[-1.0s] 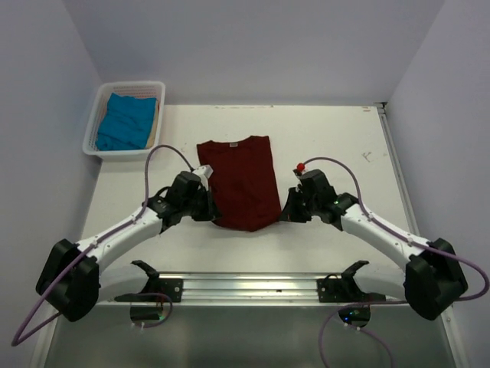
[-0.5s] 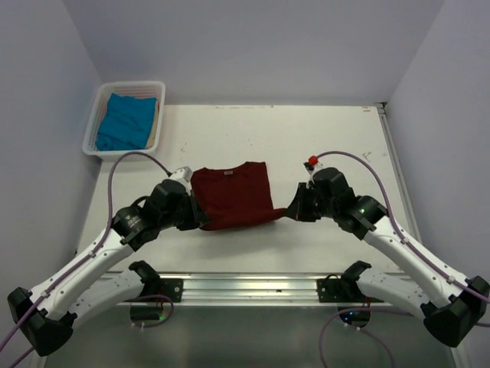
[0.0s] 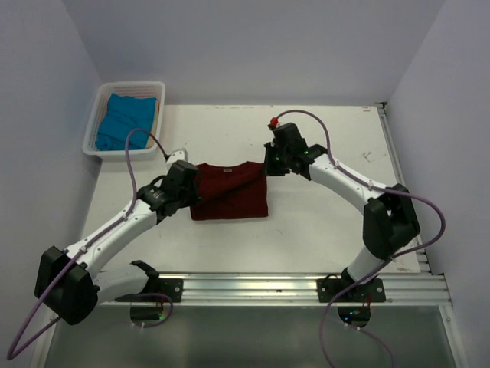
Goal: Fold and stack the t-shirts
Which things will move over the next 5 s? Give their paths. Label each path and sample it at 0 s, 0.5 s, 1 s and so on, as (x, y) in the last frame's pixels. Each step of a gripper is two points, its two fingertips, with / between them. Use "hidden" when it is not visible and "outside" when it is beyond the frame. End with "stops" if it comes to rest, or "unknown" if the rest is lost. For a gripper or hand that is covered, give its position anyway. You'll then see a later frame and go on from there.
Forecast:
dark red t-shirt: (230, 192) (227, 165) (224, 158) (224, 158) (219, 160) (218, 158) (221, 162) (280, 143) (336, 139) (361, 141) (367, 127)
robot's left gripper: (195, 196)/(195, 196) (190, 159)/(191, 158) (173, 131)/(196, 123) (201, 163)/(221, 158) (189, 173)/(212, 167) (190, 167)/(212, 163) (191, 167)/(213, 162) (197, 172)/(218, 167) (192, 174)/(214, 169) (190, 180)/(212, 175) (189, 183)/(212, 178)
robot's right gripper: (263, 172)/(263, 172) (252, 131)/(252, 131) (260, 150)/(280, 151) (255, 143)/(273, 147) (250, 155)/(266, 160) (233, 160)/(246, 165) (230, 174)/(231, 174) (293, 155)/(293, 156) (342, 146)/(342, 147) (365, 151)/(365, 152) (366, 137)/(366, 138)

